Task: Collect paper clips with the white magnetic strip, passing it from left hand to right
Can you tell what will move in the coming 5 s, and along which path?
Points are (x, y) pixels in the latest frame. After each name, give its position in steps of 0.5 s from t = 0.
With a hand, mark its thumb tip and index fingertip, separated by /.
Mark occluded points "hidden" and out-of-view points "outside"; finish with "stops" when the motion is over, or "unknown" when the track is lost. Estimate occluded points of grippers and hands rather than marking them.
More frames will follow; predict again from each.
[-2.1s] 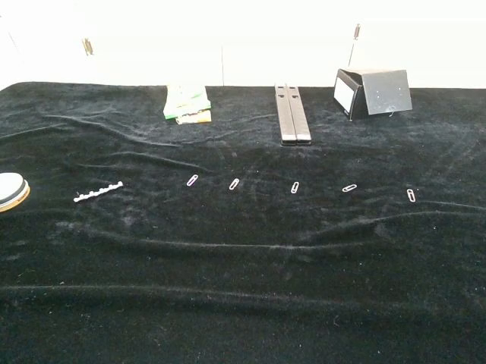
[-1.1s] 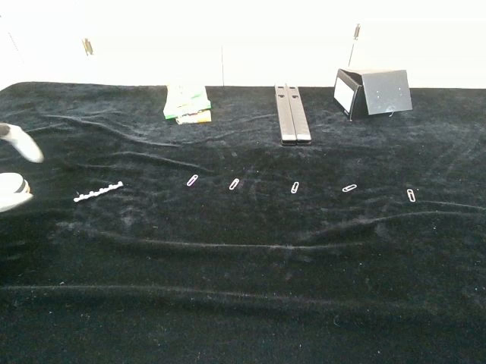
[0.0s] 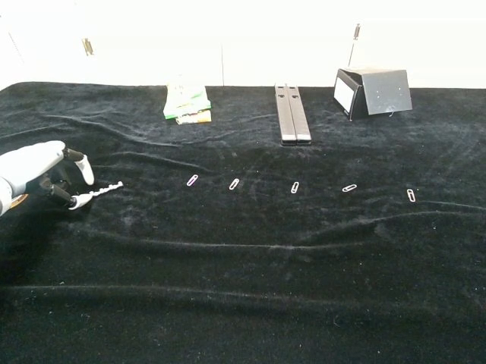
white magnetic strip: (99, 192) (98, 192) (93, 190) (97, 171) (136, 170) (165, 179) (183, 182) (206, 183) (220, 183) (227, 185) (257, 200)
paper clip: (192, 180) (192, 180) (192, 180) (192, 180) (192, 180) (194, 180) (209, 178) (233, 178) (246, 180) (253, 182) (289, 197)
paper clip: (234, 184) (234, 184) (234, 184) (234, 184) (234, 184) (234, 184) (234, 184) (234, 184) (235, 183) (242, 182) (275, 197)
left robot hand: (91, 196)/(91, 184) (93, 199)/(91, 192) (88, 196)/(85, 193) (91, 177)/(88, 173) (130, 176)/(126, 171) (159, 185)/(155, 180) (177, 188)/(173, 183) (200, 188)/(196, 184) (213, 188)/(210, 183) (220, 190)/(216, 185) (248, 205)/(245, 199)

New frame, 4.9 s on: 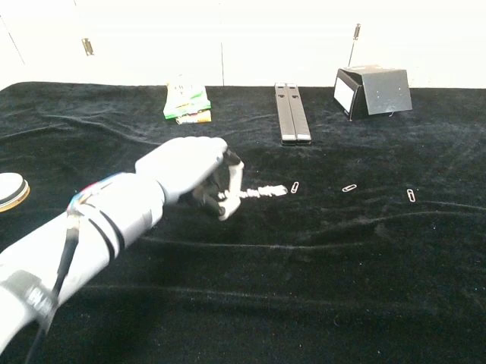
white magnetic strip: (247, 193) (298, 224) (303, 218) (303, 212) (299, 219) stops
paper clip: (279, 190) (331, 224) (334, 217) (334, 218) (329, 229) stops
paper clip: (265, 190) (317, 223) (321, 216) (321, 213) (314, 222) stops
left robot hand: (238, 199)/(235, 193) (289, 230)/(285, 224) (295, 223)/(291, 217) (291, 217)/(296, 187) (267, 216)/(290, 126) (112, 173)/(134, 72) outside outside outside outside outside
right robot hand: outside outside outside outside outside outside outside (443, 197)/(419, 167) (351, 212)/(341, 189) (311, 221)/(305, 199) (310, 227)/(301, 206)

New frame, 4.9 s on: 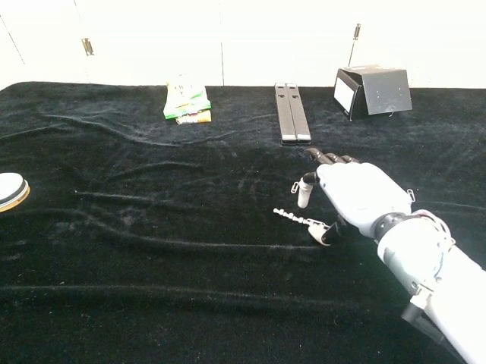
white magnetic strip: (299, 219) (298, 216) (297, 215) (298, 216) (298, 216) (301, 215) (305, 213) (309, 195) (330, 170) (396, 174) (401, 183)
paper clip: (329, 229) (328, 221) (327, 219) (327, 221) (327, 222) (331, 220) (334, 217) (340, 200) (360, 177) (424, 183) (421, 193)
paper clip: (314, 222) (313, 217) (313, 216) (313, 217) (313, 217) (317, 215) (320, 213) (325, 195) (345, 171) (411, 177) (412, 187)
right robot hand: (311, 227)/(302, 206) (306, 223)/(298, 203) (297, 221)/(289, 200) (287, 220)/(281, 201) (283, 219)/(279, 205) (286, 218)/(284, 209) (289, 216)/(288, 209) (292, 197)/(293, 189) (312, 171)/(312, 164) (380, 174)/(380, 167) (387, 183)/(387, 176)

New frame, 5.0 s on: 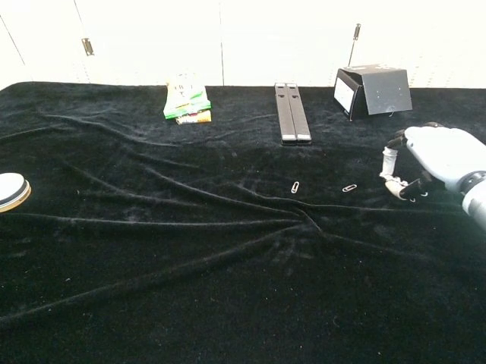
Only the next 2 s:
white magnetic strip: (401, 183) (408, 173) (426, 189) (435, 232) (430, 250)
paper clip: (421, 193) (434, 183) (458, 197) (470, 236) (462, 249)
paper clip: (412, 187) (422, 177) (443, 192) (453, 232) (446, 247)
paper clip: (411, 196) (424, 185) (448, 200) (460, 241) (453, 256)
right robot hand: (387, 183)/(387, 176) (392, 173)/(391, 166) (407, 191)/(404, 182) (412, 235)/(409, 227) (446, 227)/(409, 171)

